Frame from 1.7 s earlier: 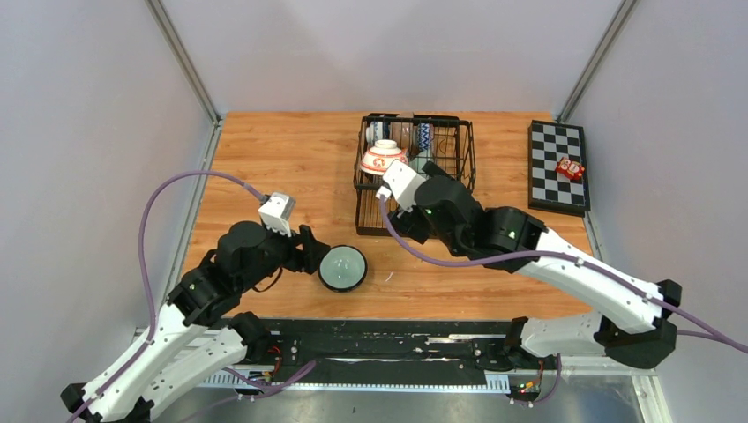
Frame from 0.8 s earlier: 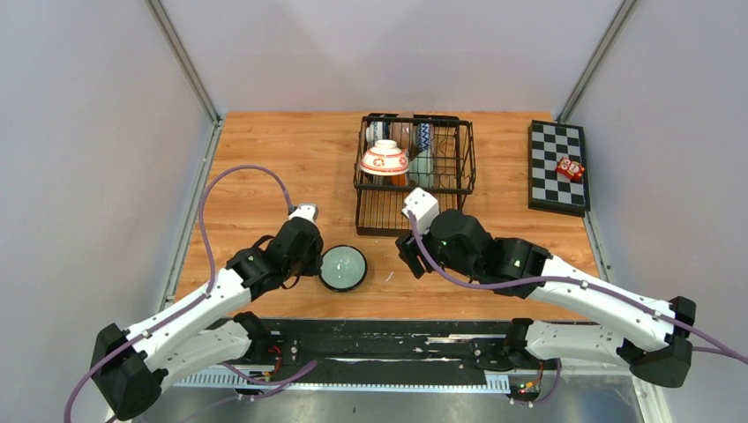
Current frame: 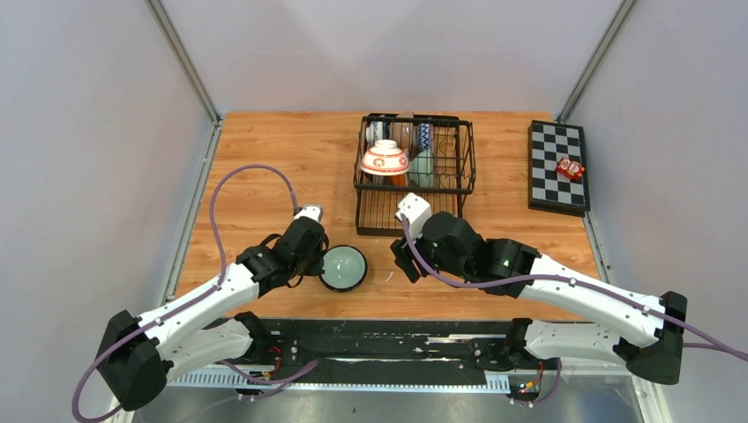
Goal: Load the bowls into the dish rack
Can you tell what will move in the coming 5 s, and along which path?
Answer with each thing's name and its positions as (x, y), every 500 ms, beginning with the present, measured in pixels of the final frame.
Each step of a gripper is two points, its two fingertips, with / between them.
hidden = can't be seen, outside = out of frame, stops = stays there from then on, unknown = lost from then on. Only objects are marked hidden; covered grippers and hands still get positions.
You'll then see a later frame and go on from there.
robot's right gripper: (396, 260)/(414, 242) (396, 262)/(414, 244) (397, 263)/(415, 245) (397, 263)/(415, 246) (382, 269)/(396, 257) (368, 273)/(377, 266) (362, 271)/(369, 266) (359, 268)/(370, 261) (352, 269)/(364, 262) (355, 268)/(361, 264) (358, 264)/(358, 264)

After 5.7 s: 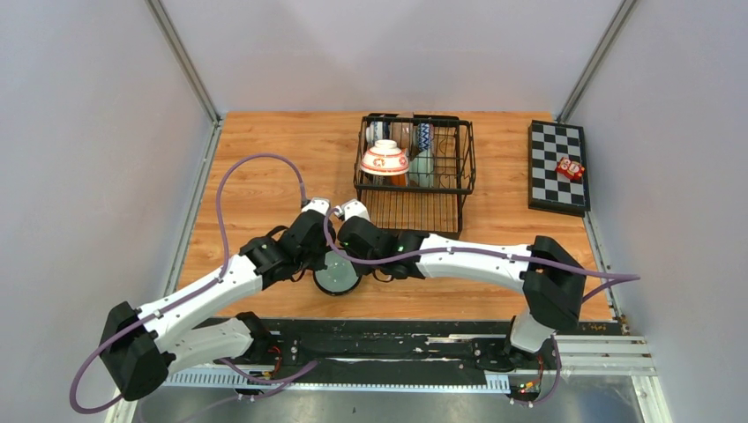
robot's left gripper: (319, 254)/(323, 255) (316, 261)/(319, 261) (317, 260)/(318, 260) (318, 259)/(318, 259) (318, 258)/(319, 258) (318, 258)/(319, 258) (319, 259)/(320, 259) (320, 259)/(320, 259) (322, 263)/(322, 263) (325, 267)/(325, 267) (328, 269)/(329, 269)

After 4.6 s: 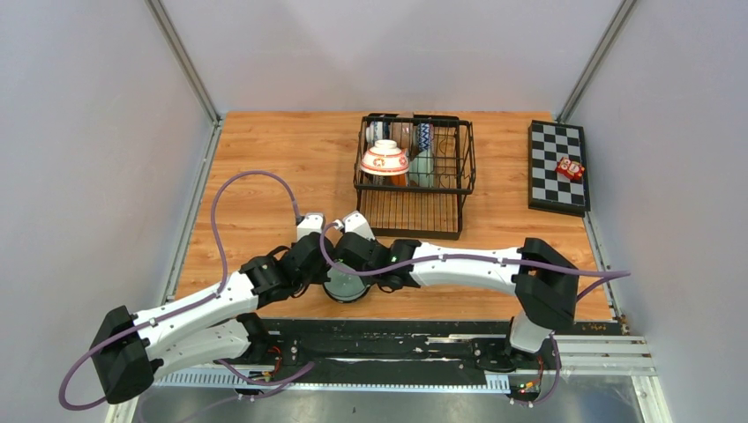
robot's left gripper: (326, 267)/(327, 268) (328, 269)/(329, 269) (332, 269)/(332, 269) (330, 284)/(330, 284) (332, 284)/(332, 284) (328, 284)/(331, 285) (324, 283)/(331, 284) (318, 278)/(328, 280) (318, 273)/(330, 275) (325, 276)/(335, 279) (328, 276)/(333, 277)
robot's right gripper: (366, 269)/(367, 269) (358, 278)/(368, 269) (359, 292)/(374, 271) (365, 288)/(385, 270) (362, 280)/(384, 263) (356, 273)/(380, 256) (347, 260)/(370, 248) (355, 258)/(362, 255) (366, 262)/(367, 262) (369, 264)/(370, 263) (371, 265)/(373, 265)

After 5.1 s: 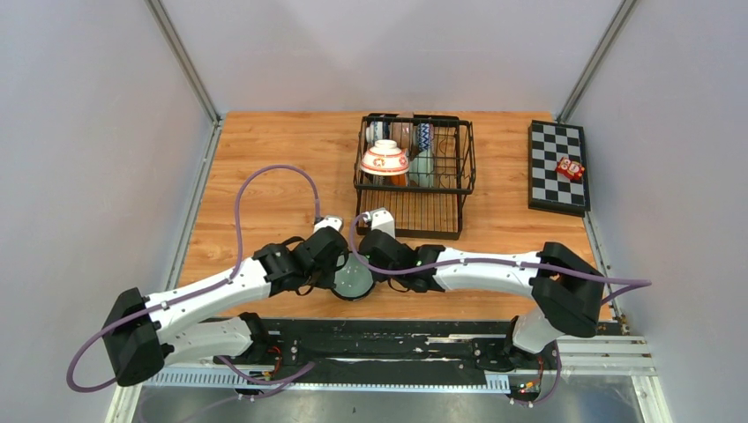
pale green bowl: (352, 276) (354, 275) (360, 275) (363, 276) (362, 275) (358, 270) (353, 269) (354, 269) (360, 269) (360, 261) (358, 262)
robot's left gripper: (328, 276)/(334, 277) (332, 275)/(336, 276) (338, 271)/(340, 271) (344, 266)/(344, 266) (343, 262)/(343, 262) (337, 258)/(337, 258) (333, 254)/(334, 254) (331, 260)/(332, 260) (330, 260)/(340, 263) (339, 260)/(344, 261) (340, 259)/(341, 259)
robot's right gripper: (372, 265)/(373, 265) (375, 265)/(375, 265) (380, 269)/(382, 268) (371, 267)/(394, 261) (372, 266)/(397, 254) (364, 272)/(387, 257) (365, 266)/(373, 261) (371, 258)/(371, 258) (379, 257)/(379, 257) (377, 248)/(377, 248) (375, 250)/(377, 249)

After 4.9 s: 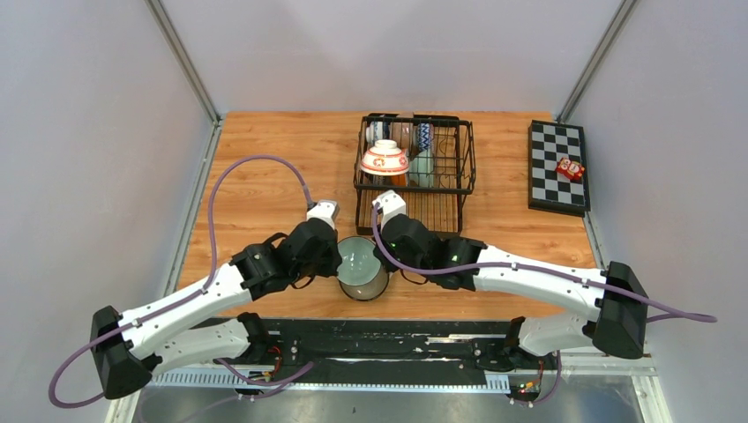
pale green bowl: (358, 261) (362, 271) (366, 270) (370, 268) (373, 266) (373, 265) (376, 262) (386, 245) (406, 203) (427, 164) (436, 162)
robot's left gripper: (340, 259)/(341, 259) (347, 264)/(349, 265) (358, 263)/(359, 263) (364, 256)/(365, 257) (366, 255)/(367, 255) (367, 254)/(368, 255) (365, 250)/(370, 255) (354, 240)/(369, 251) (322, 216)/(349, 231) (307, 227)/(338, 245) (301, 235)/(332, 255)
robot's right gripper: (376, 250)/(377, 250) (373, 264)/(392, 250) (381, 277)/(401, 256) (377, 287)/(392, 261) (375, 287)/(387, 260) (377, 279)/(386, 262) (378, 279)/(388, 260) (387, 266)/(400, 246) (404, 226)/(425, 204) (424, 189)/(449, 167) (432, 182)/(447, 156)

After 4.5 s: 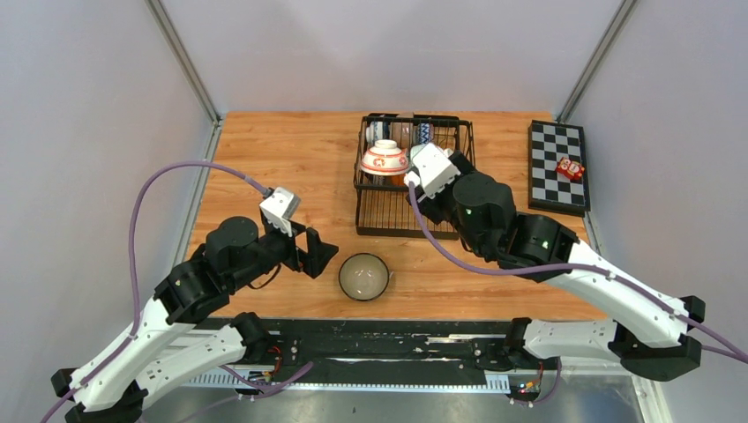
robot's left gripper: (307, 227)/(338, 246) (301, 236)/(332, 256) (298, 238)/(329, 258) (295, 237)/(327, 256) (294, 237)/(325, 256) (293, 237)/(324, 256) (292, 236)/(324, 255) (291, 236)/(323, 254) (295, 239)/(329, 253) (312, 254)/(345, 263) (328, 265)/(354, 272)
robot's right gripper: (426, 187)/(452, 164) (431, 183)/(446, 157) (442, 186)/(453, 159) (439, 191)/(448, 164) (439, 192)/(446, 165) (439, 192)/(445, 164) (437, 198)/(444, 162) (432, 203)/(443, 167) (439, 212)/(470, 180) (447, 233)/(482, 209) (436, 259)/(467, 237)

